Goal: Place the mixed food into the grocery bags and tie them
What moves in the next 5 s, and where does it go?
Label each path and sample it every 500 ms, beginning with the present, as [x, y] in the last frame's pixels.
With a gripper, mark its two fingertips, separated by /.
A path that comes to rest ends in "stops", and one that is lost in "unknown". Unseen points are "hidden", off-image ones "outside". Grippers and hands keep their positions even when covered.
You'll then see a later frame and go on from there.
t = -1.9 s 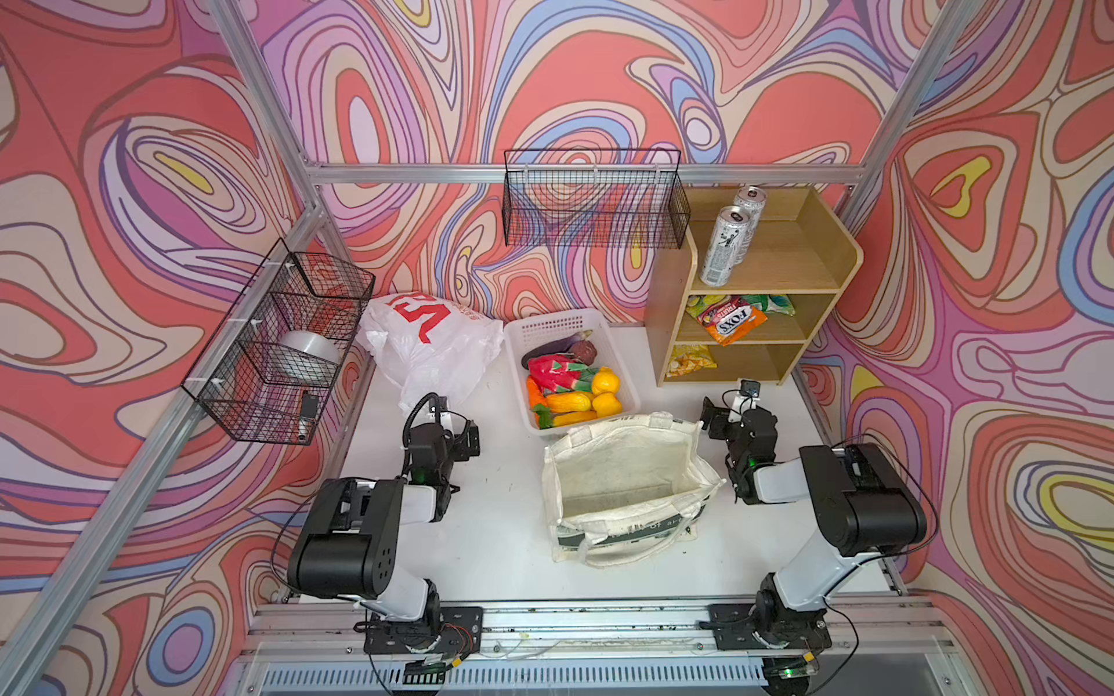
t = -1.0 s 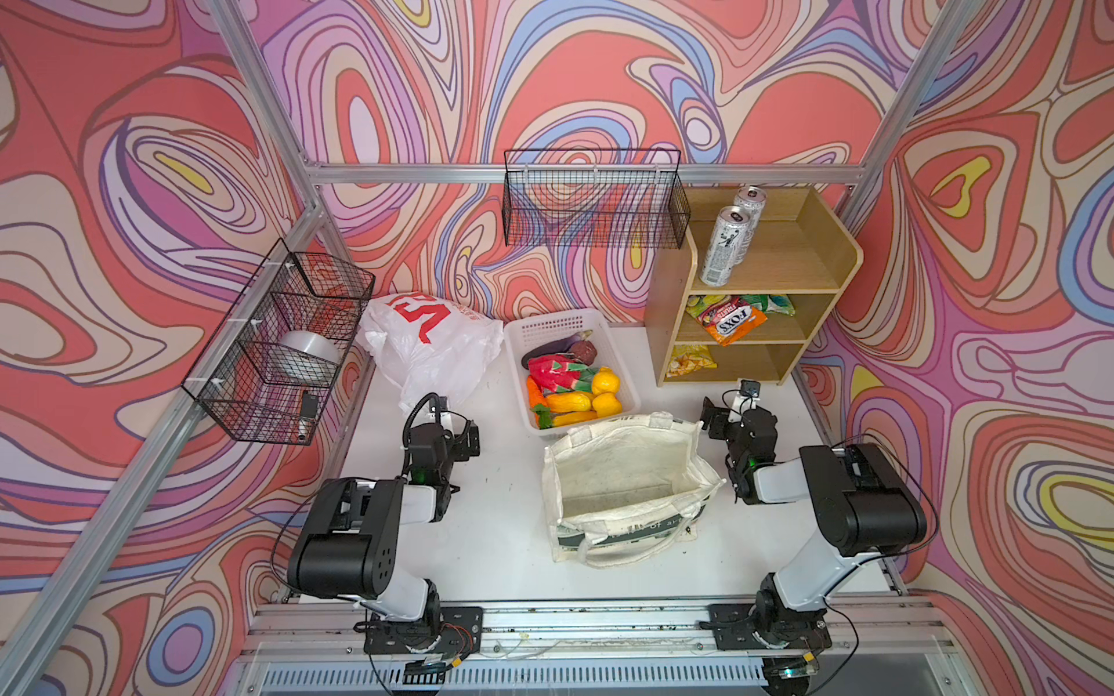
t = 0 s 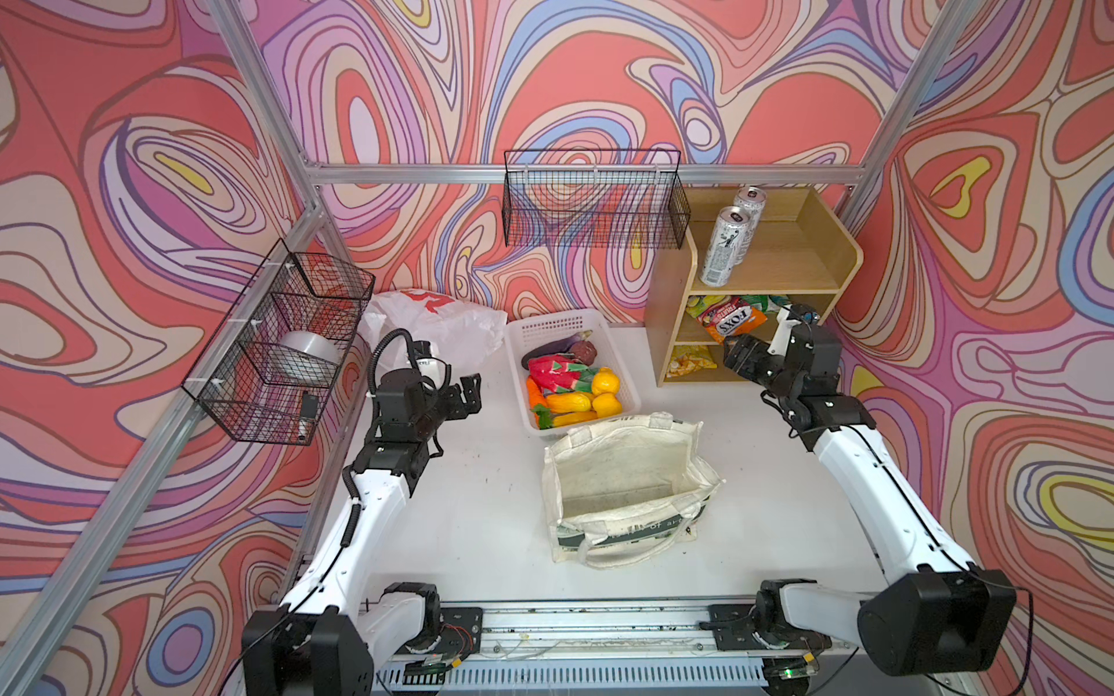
cream canvas tote bag: [628, 487] [628, 487] [628, 487] [628, 487] [590, 470] [536, 465] [530, 462] [531, 461] [543, 455] [538, 444] [574, 423]
white basket of toy produce: [569, 371] [569, 371] [569, 371] [569, 371] [566, 368] [562, 367] [538, 353] [524, 345] stops
robot's left gripper: [441, 381]/[479, 377] [513, 389]/[551, 404] [586, 384]/[617, 416] [623, 411]/[640, 435] [582, 404]/[583, 404] [521, 394]/[522, 394] [515, 405]/[516, 405] [524, 404]/[525, 404] [536, 387]/[538, 387] [534, 381]/[535, 380] [515, 384]/[516, 383]
robot's right gripper: [725, 339]/[756, 353] [680, 362]/[708, 371] [685, 365]/[715, 374] [688, 365]/[720, 374] [678, 367]/[709, 376] [626, 406]/[651, 412] [566, 396]/[586, 401] [588, 378]/[615, 384] [622, 391]/[649, 400] [567, 446]/[594, 452] [630, 401]/[631, 401]

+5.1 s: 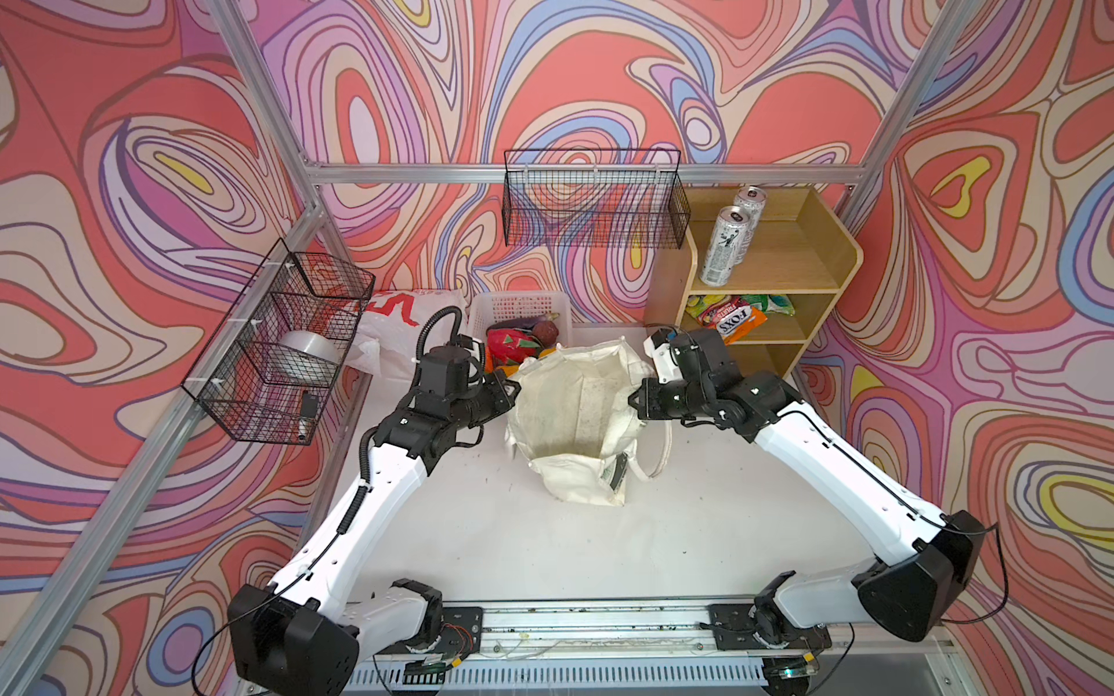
cream canvas tote bag: [581, 419] [592, 427] [591, 427] [589, 426] [587, 425] [591, 427] [596, 430] stops
robot's left gripper: [516, 386]/[518, 386] [547, 393]/[558, 390] [563, 396]/[576, 397] [562, 403]/[563, 403] [554, 401]/[556, 401] [555, 405]/[557, 405] [558, 405]/[560, 405] [568, 406]/[569, 406] stops
robot's right gripper: [631, 400]/[632, 400] [627, 410]/[628, 410] [630, 416]/[631, 416] [625, 411]/[626, 411] [619, 414]/[620, 413] [624, 403]/[646, 396] [711, 244]/[758, 251] [728, 213]/[776, 224] [717, 219]/[756, 228] [718, 219]/[743, 224] [722, 225]/[747, 230]

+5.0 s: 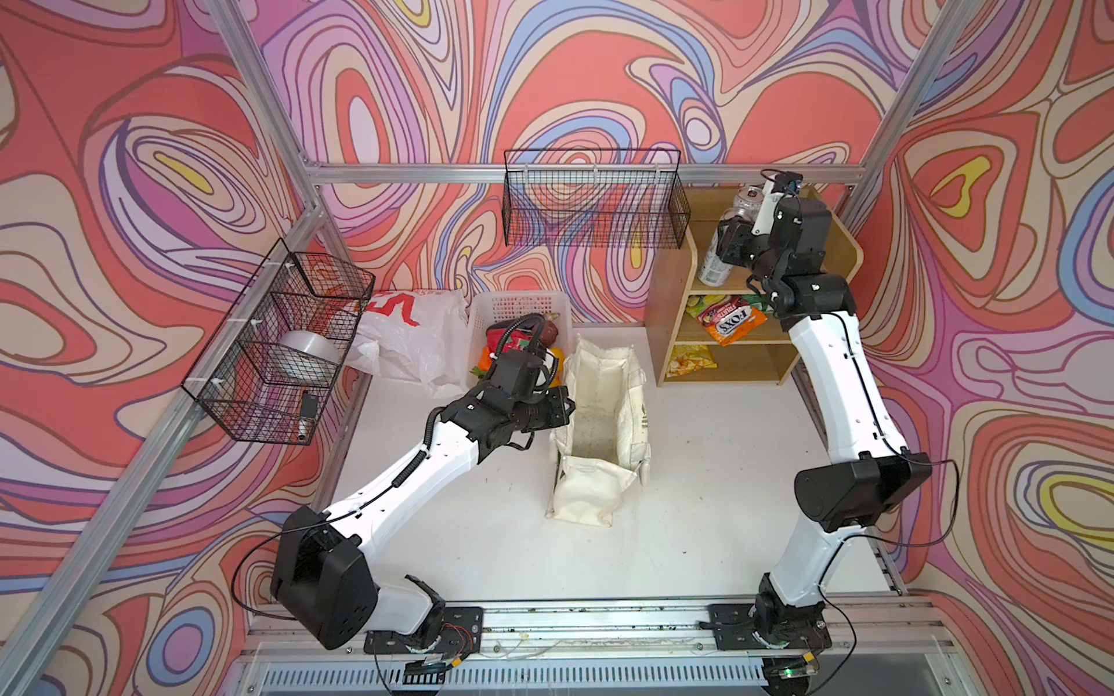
silver drink can: [721, 247] [719, 249] [717, 247] [708, 256] [652, 307] [597, 393] [592, 423] stops
robot's right gripper: [722, 225]/[747, 230] [715, 223]/[747, 230] [703, 233]/[730, 238] [707, 234]/[733, 239] [697, 240]/[722, 243] [579, 389]/[601, 380] [570, 406]/[595, 396] [573, 378]/[603, 367] [719, 343]/[732, 353] [713, 349]/[724, 369] [716, 340]/[726, 359]

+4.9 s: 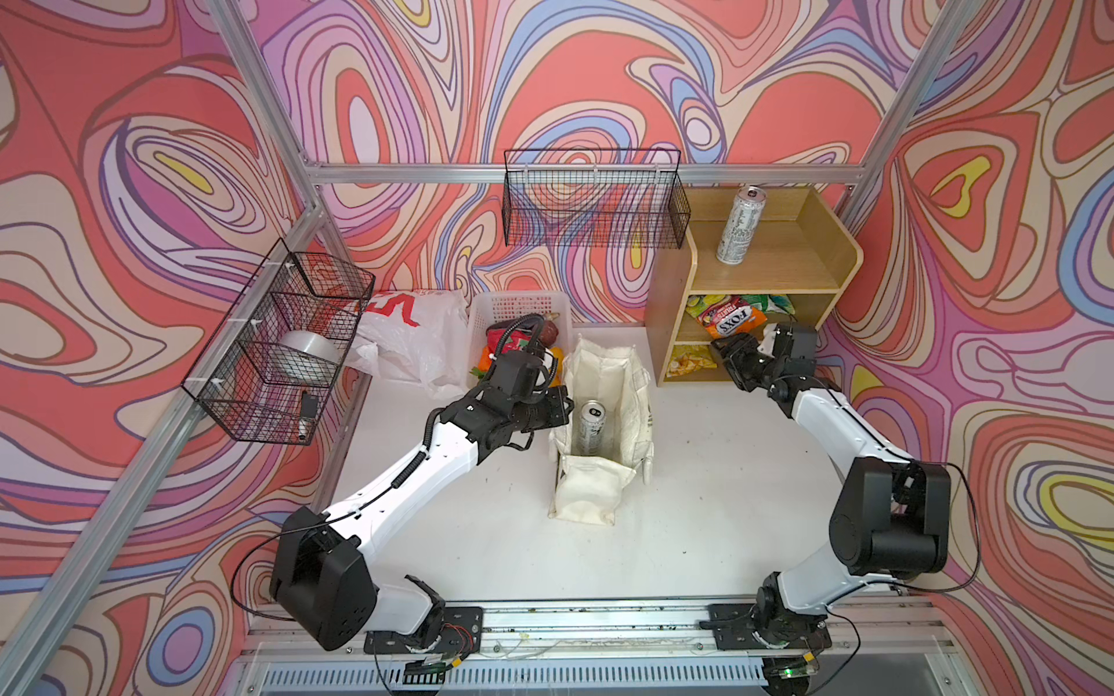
cream canvas tote bag: [602, 432] [602, 432] [602, 432] [602, 432] [602, 432] [602, 432] [602, 432] [602, 432] [602, 432] [611, 423] [623, 413]
orange candy packet: [731, 318] [731, 318] [731, 318] [729, 319] [728, 320] [720, 332] [656, 322] [616, 392] [610, 393] [615, 389] [626, 386]
robot's right gripper: [713, 342]/[724, 362] [722, 327]/[730, 345] [720, 337]/[728, 354] [720, 326]/[727, 340] [722, 335]/[722, 336] [751, 312]/[752, 312] [666, 319]/[666, 319] [612, 378]/[612, 378] [618, 372]/[639, 376] [631, 419]/[647, 422] [660, 374]/[661, 374]

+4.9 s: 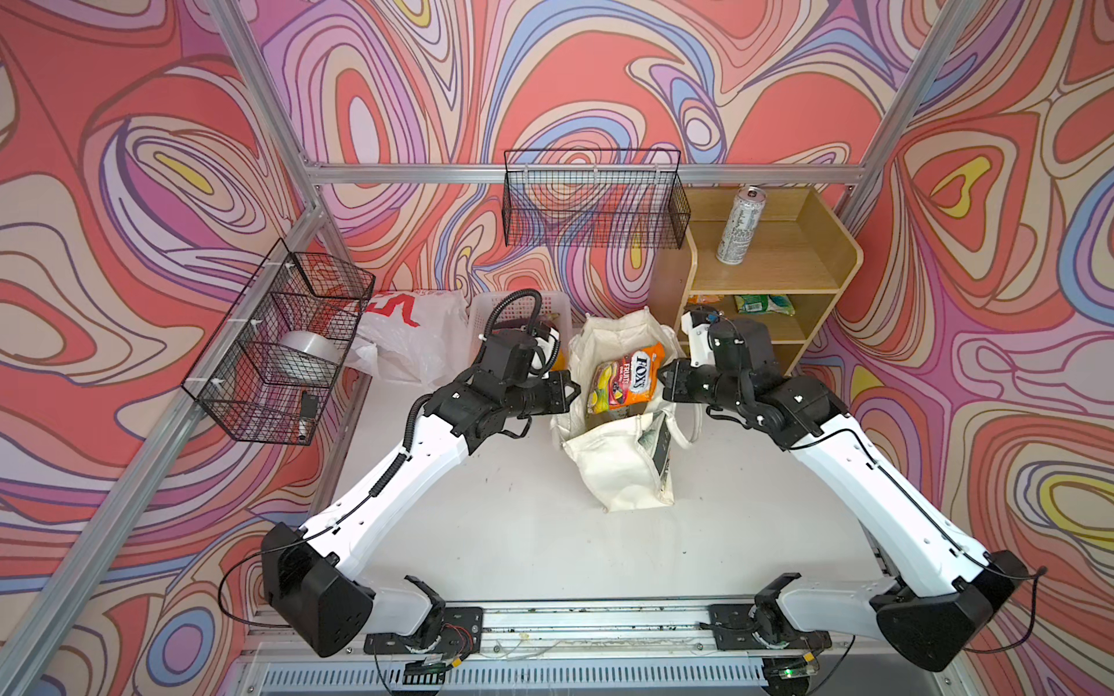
cream canvas tote bag: [623, 411] [622, 429] [628, 428] [681, 428] [724, 428] [738, 430] [736, 429] [735, 425] [733, 421] [743, 419] [748, 419]
silver drink can: hidden hidden [634, 451] [676, 453] [707, 454] hidden hidden hidden hidden hidden hidden
orange candy packet: [627, 383] [623, 408] [630, 418] [677, 418] [717, 415] [728, 408] [724, 410] [722, 408] [720, 406] [728, 405] [732, 405]
robot's left gripper: [577, 389]/[579, 389] [589, 414]/[590, 414] [601, 409]/[602, 409] [660, 410]/[661, 410] [712, 413]/[713, 413] [725, 404]/[734, 404] [700, 384]/[719, 387] [617, 390]/[636, 396] [584, 406]/[605, 412] [581, 408]/[602, 413] [478, 393]/[507, 388]
robot's right gripper: [658, 372]/[659, 372] [658, 417]/[679, 419] [668, 389]/[669, 389] [723, 375]/[724, 375] [757, 381]/[758, 381] [762, 378]/[775, 383] [772, 391]/[773, 391] [781, 379]/[782, 379] [792, 380]/[793, 380] [787, 370]/[800, 375] [773, 312]/[801, 325]

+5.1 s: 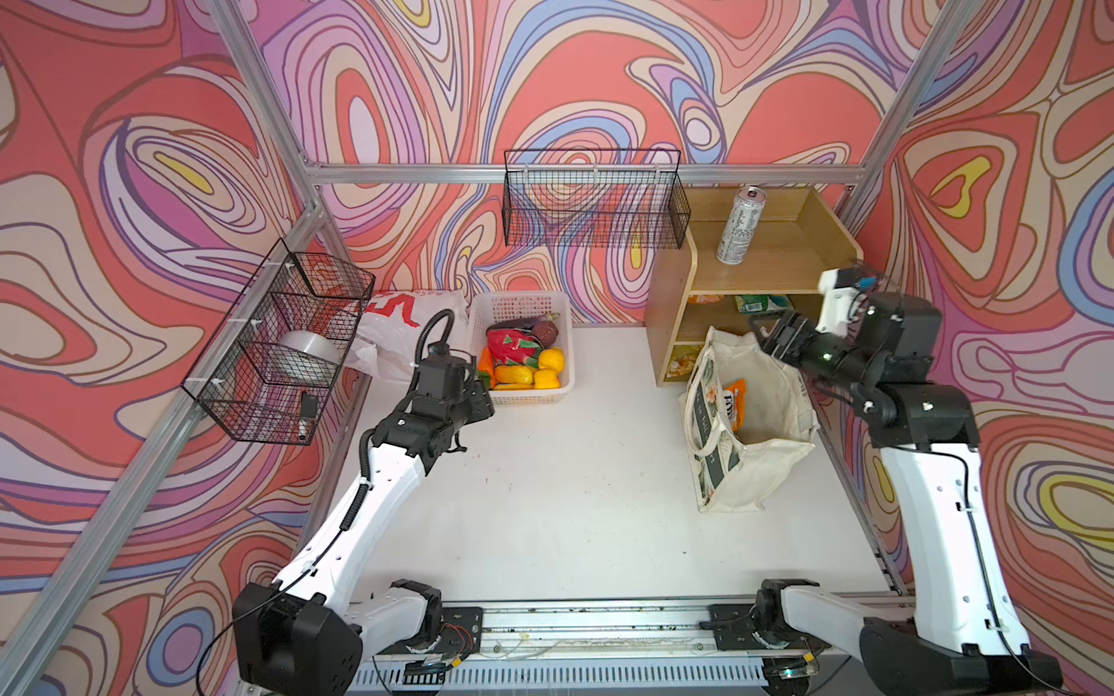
white plastic bag with red logo: [411, 338] [411, 338] [405, 369] [399, 400] [393, 432] [437, 468] [443, 466] stops
robot's left gripper: [458, 398]/[488, 390] [419, 402]/[448, 390] [417, 383]/[443, 376] [435, 387]/[435, 387] [467, 418]/[467, 418] [516, 412]/[517, 412] [495, 387]/[524, 386] [455, 421]/[492, 426] [456, 431]/[494, 445] [461, 436]/[463, 437] [463, 421]/[465, 421]
robot's right gripper: [749, 318]/[775, 330] [605, 420]/[628, 420] [606, 421]/[631, 421] [600, 422]/[625, 422] [565, 438]/[588, 432] [534, 442]/[555, 429] [518, 446]/[540, 435] [509, 437]/[531, 427] [507, 435]/[529, 424] stops

